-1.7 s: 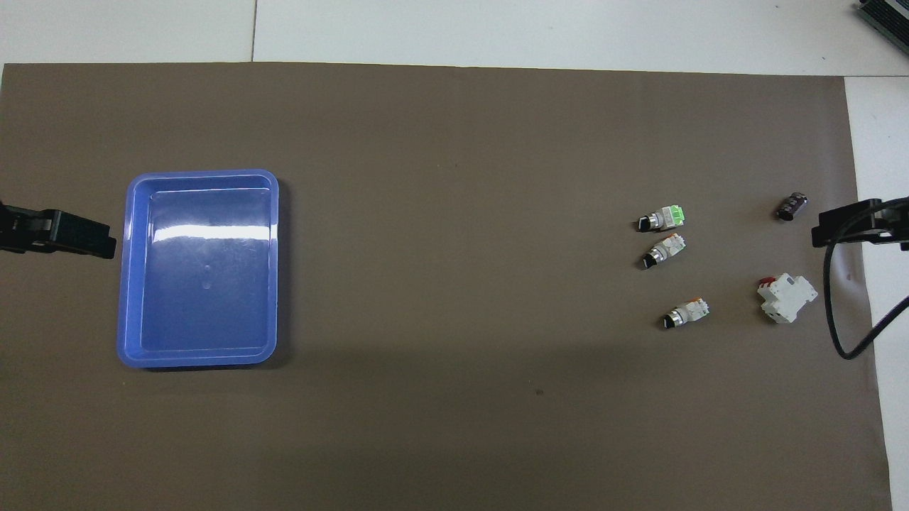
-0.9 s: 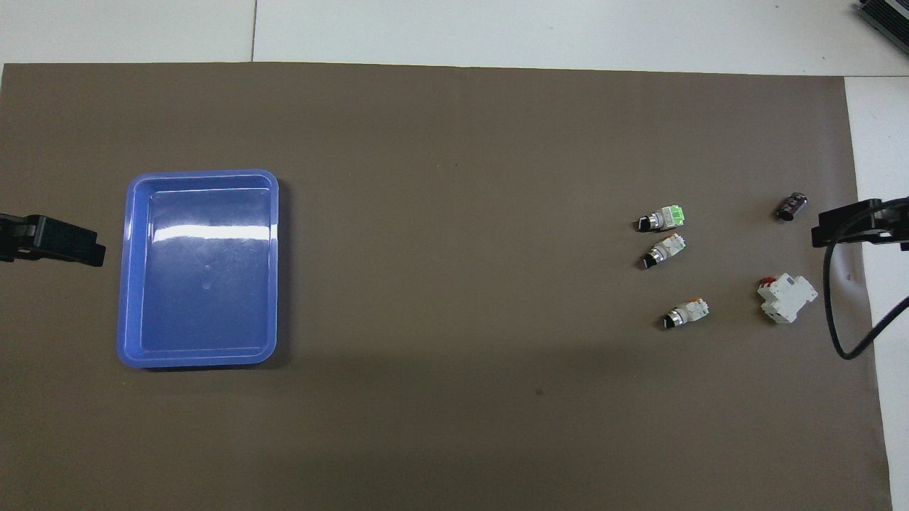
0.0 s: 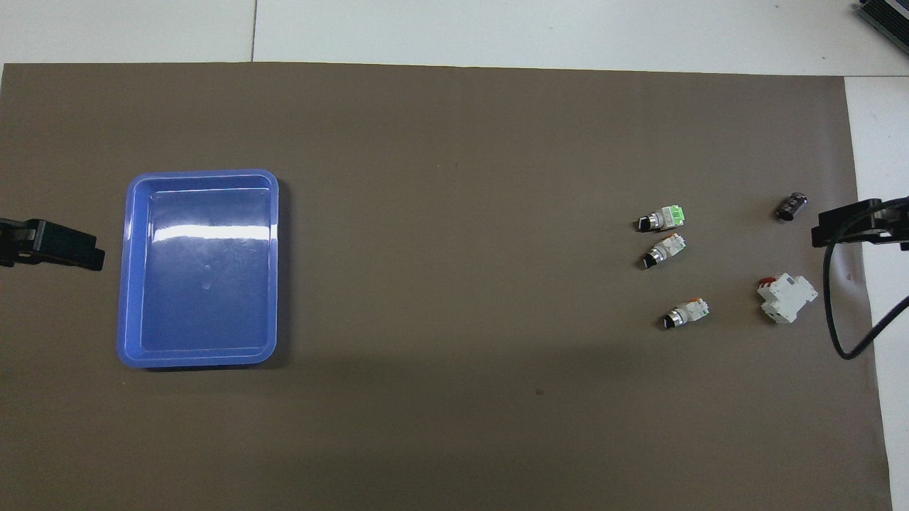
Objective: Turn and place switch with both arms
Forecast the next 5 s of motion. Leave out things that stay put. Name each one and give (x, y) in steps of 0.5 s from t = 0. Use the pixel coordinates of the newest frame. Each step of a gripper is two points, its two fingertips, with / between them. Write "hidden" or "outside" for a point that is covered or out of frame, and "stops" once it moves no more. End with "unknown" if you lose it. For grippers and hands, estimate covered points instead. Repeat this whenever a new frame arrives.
white selector switch with black knob: (687, 314) (687, 314) (687, 314) (687, 314) (687, 314) (687, 314) (687, 314) (685, 315) (684, 320) (678, 333) (658, 328)
robot's right gripper: outside/(830, 236) outside/(827, 239) (890, 232)/(810, 240) (768, 240)/(721, 282) (709, 252)/(704, 307) (698, 275)/(706, 327) (702, 296)/(713, 345) (697, 302)/(705, 340) (695, 305)/(701, 332) (686, 321)/(692, 339) (648, 311)/(656, 331)

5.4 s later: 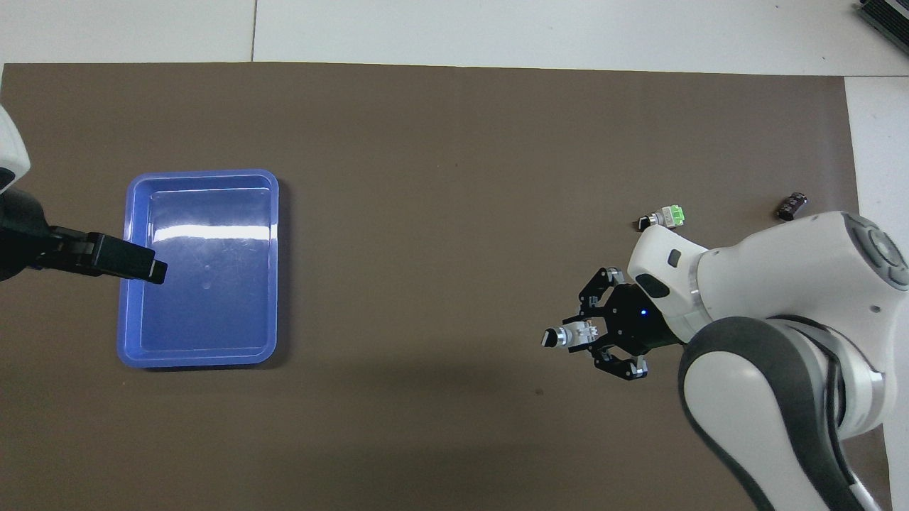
white selector switch with black knob: (570, 336) (485, 356) (430, 348) (411, 350) (408, 349) (407, 348) (408, 347) (407, 348) (405, 352) (403, 355) (401, 360)
robot's left gripper: (151, 271)/(78, 263) (237, 274)/(204, 261) (330, 317)/(306, 300) (362, 357)/(346, 340) (372, 360)/(361, 347) (380, 363)/(368, 349) (382, 353)/(370, 340) (384, 348)/(371, 335) (381, 343)/(373, 335) (379, 347)/(374, 343) (377, 352)/(372, 351)
robot's right gripper: (571, 323)/(577, 346) (478, 343)/(480, 370) (424, 341)/(423, 369) (415, 335)/(414, 363) (413, 332)/(411, 359) (412, 333)/(410, 360) (413, 331)/(411, 359) (408, 336)/(406, 363) (408, 336)/(406, 363) (406, 341)/(405, 369) (406, 346)/(405, 374)

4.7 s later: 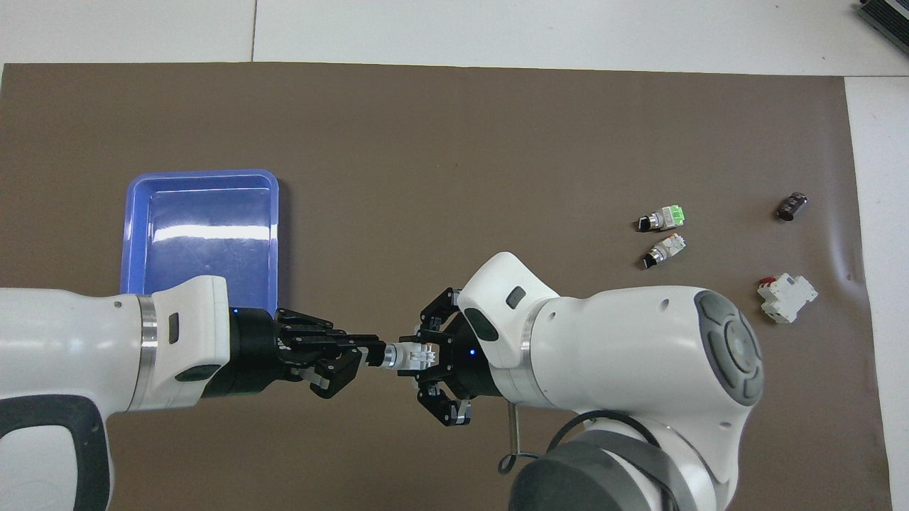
white selector switch with black knob: (402, 356) (399, 364) (402, 368) (406, 368) (409, 365) (409, 362) (411, 362) (404, 356) (388, 346) (308, 324) (257, 303)
robot's left gripper: (378, 352)/(373, 349) (374, 354)/(369, 354) (372, 357)/(366, 361) (374, 357)/(369, 363) (377, 355)/(374, 364) (375, 351)/(373, 360) (376, 350)/(374, 359) (380, 350)/(378, 360) (343, 337)/(342, 345) (284, 316)/(281, 322) (227, 292)/(223, 297)
robot's right gripper: (406, 346)/(405, 374) (403, 350)/(402, 378) (403, 353)/(403, 381) (407, 352)/(407, 380) (412, 350)/(411, 378) (411, 345)/(410, 374) (410, 336)/(406, 377) (419, 311)/(412, 391) (471, 280)/(459, 356) (575, 205)/(551, 275) (692, 157)/(643, 214)

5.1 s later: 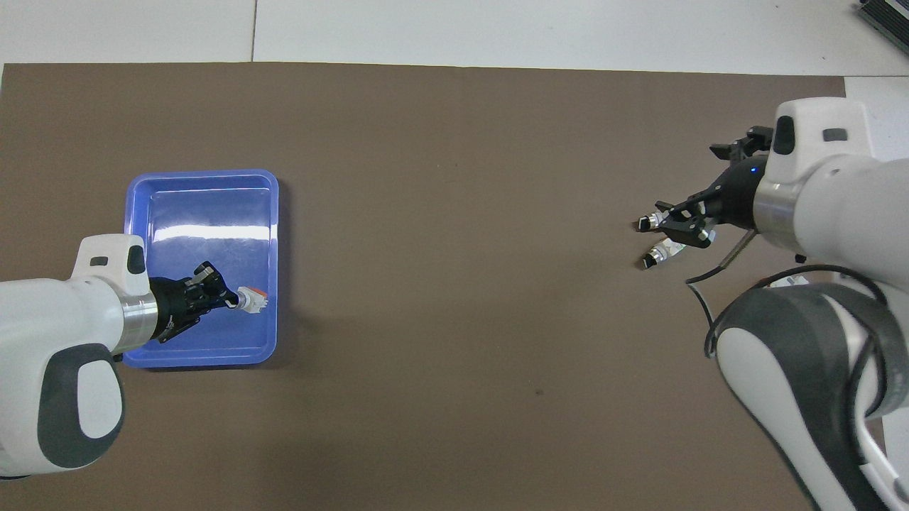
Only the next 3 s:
white selector switch with black knob: (249, 299) (219, 299) stops
robot's left gripper: (226, 291)/(222, 296) (202, 290)/(197, 293) (192, 268)/(158, 287) (210, 237)/(153, 251) (146, 195)/(74, 191) (116, 211)/(35, 200) (114, 244)/(34, 233)
robot's right gripper: (724, 147)/(671, 201) (856, 164)/(780, 188) (896, 222)/(817, 225) (878, 239)/(799, 233) (865, 243)/(785, 235) stops

